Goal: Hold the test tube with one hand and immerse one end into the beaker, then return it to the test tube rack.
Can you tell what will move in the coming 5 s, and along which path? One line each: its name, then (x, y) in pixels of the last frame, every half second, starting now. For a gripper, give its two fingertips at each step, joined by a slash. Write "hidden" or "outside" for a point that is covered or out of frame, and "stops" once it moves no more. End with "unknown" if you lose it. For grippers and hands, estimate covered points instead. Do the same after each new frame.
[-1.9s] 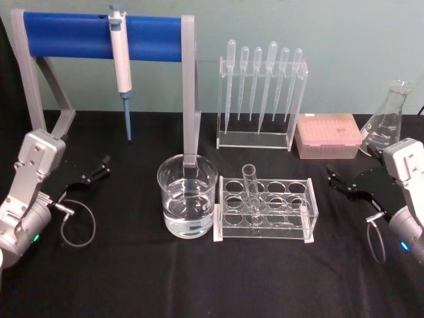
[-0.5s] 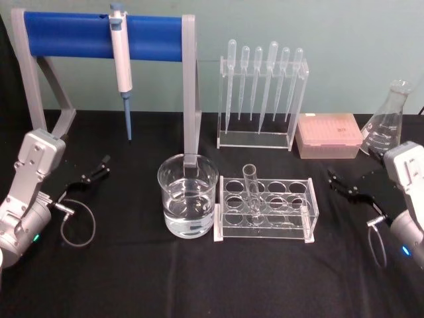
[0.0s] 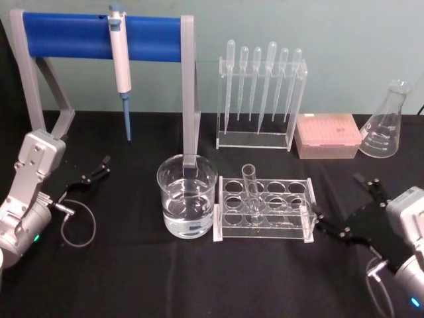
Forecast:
glass test tube: (252, 195) (252, 195) (252, 195) (252, 195) (253, 193) (258, 180) (263, 163) (266, 147) (268, 143) stops
robot's right gripper: (314, 210)/(353, 181) (254, 218)/(288, 181) (229, 200)/(263, 166) (230, 190)/(255, 166) (240, 184)/(249, 176) (244, 170)/(253, 163) (249, 139)/(259, 133) (251, 129)/(260, 122) stops

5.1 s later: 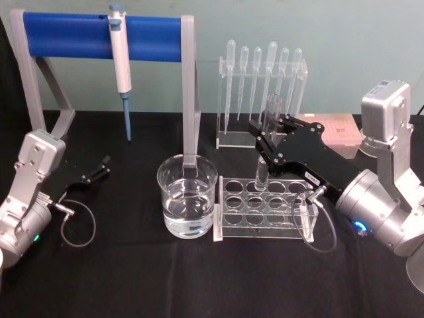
glass test tube: (268, 143) (268, 143) (268, 143) (268, 143) (268, 143) (268, 143) (249, 131) (204, 118) (187, 144) (186, 168) (187, 173)
robot's right gripper: (252, 128)/(262, 121) (252, 128)/(262, 121) (252, 128)/(262, 121) (252, 128)/(262, 121) (252, 128)/(262, 121) (252, 128)/(262, 121) (245, 120)/(255, 113) (188, 102)/(198, 95) (171, 131)/(179, 124) (171, 156)/(179, 149) (172, 162)/(179, 155)

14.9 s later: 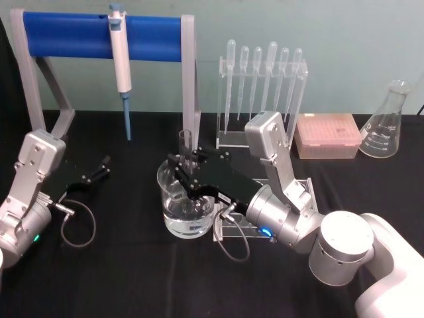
glass test tube: (187, 172) (187, 172) (187, 172) (187, 172) (187, 172) (187, 172) (186, 169) (182, 152) (192, 131) (228, 121) (265, 137)
robot's right gripper: (172, 161)/(180, 154) (172, 161)/(180, 154) (172, 161)/(180, 154) (172, 161)/(180, 154) (172, 161)/(180, 154) (172, 161)/(180, 154) (172, 161)/(180, 154) (164, 149)/(172, 142) (166, 113)/(174, 105) (220, 96)/(230, 88) (251, 126)/(260, 119)

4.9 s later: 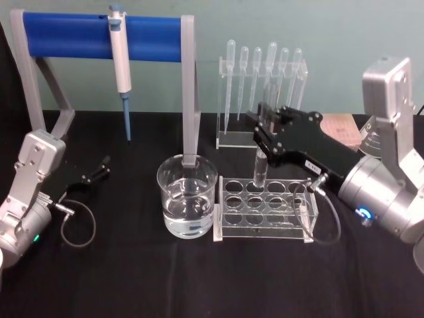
glass test tube: (266, 135) (264, 146) (263, 158) (261, 169) (258, 179) (257, 187) (257, 190) (255, 188) (254, 187) stops
robot's right gripper: (250, 121)/(259, 114) (251, 140)/(259, 133) (248, 147)/(257, 141) (247, 154)/(256, 148) (245, 164)/(253, 158) (243, 173)/(252, 166) (240, 178)/(253, 168) (243, 204)/(273, 181) (303, 199)/(344, 177) (336, 184)/(378, 167) (328, 179)/(369, 162)

